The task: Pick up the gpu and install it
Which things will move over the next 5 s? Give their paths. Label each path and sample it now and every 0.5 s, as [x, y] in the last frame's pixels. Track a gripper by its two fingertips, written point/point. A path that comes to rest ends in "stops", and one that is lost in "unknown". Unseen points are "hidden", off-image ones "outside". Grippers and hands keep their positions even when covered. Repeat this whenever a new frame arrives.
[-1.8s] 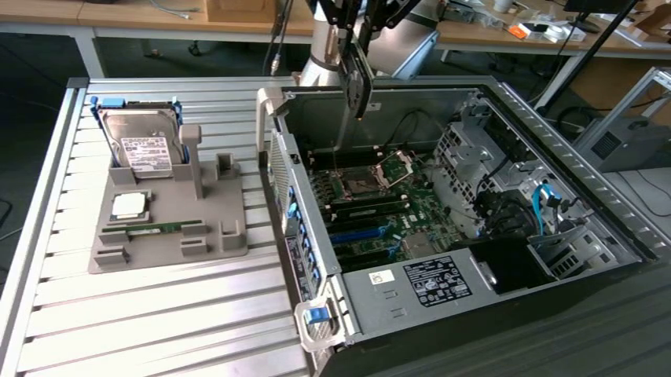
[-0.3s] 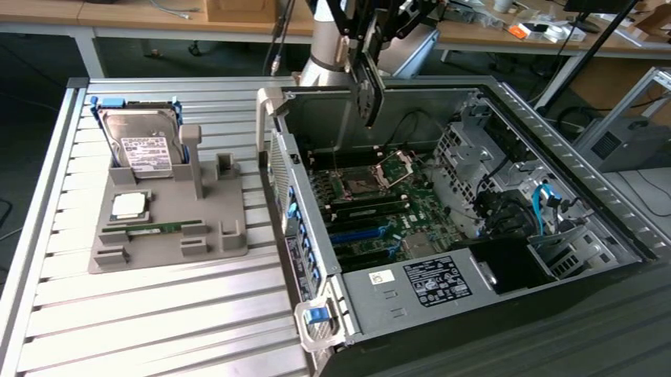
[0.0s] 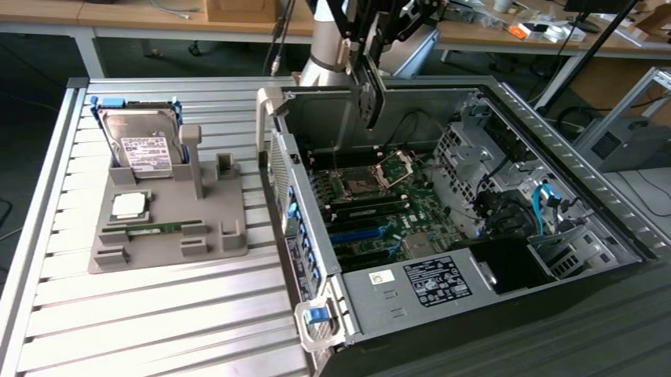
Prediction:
graphics card: [365, 85] [366, 87] [368, 90] [370, 92] [372, 94] [373, 97] [375, 99] [377, 102] [381, 105] [384, 108] [386, 111]
gripper: [369, 65]/[356, 64] [370, 67]/[357, 67] [371, 70]/[359, 69] [373, 72]/[360, 72] [375, 75]/[362, 75] [376, 77]/[364, 77] [378, 79]/[365, 79] [379, 82]/[367, 82] [382, 86]/[370, 86] [386, 92]/[375, 92] [390, 97]/[378, 97]

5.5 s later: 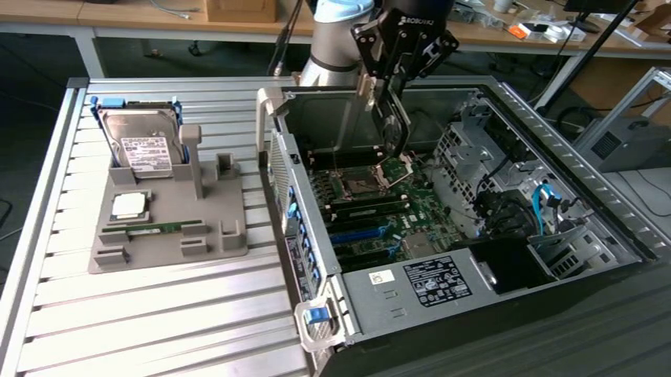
graphics card: [388, 113] [389, 115] [391, 117] [393, 118] [394, 120] [396, 122] [397, 123] [399, 124] [400, 125] stops
gripper: [392, 98]/[380, 98] [394, 100]/[382, 100] [396, 102]/[384, 102] [397, 103]/[386, 103] [399, 104]/[388, 104] [400, 106]/[389, 106] [402, 107]/[391, 107] [404, 109]/[393, 109] [405, 110]/[394, 110] stops

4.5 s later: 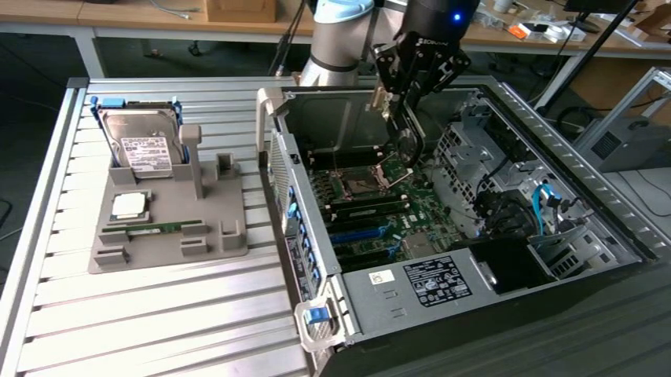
graphics card: [402, 127] [404, 128] [405, 130] [407, 132] [408, 133] [409, 134] [410, 135] [412, 137] stops
gripper: [407, 112]/[396, 112] [408, 114]/[397, 114] [410, 116]/[399, 116] [412, 118]/[401, 118] [413, 120]/[403, 120] [414, 121]/[404, 122] [415, 123]/[405, 123] [416, 124]/[406, 124] stops

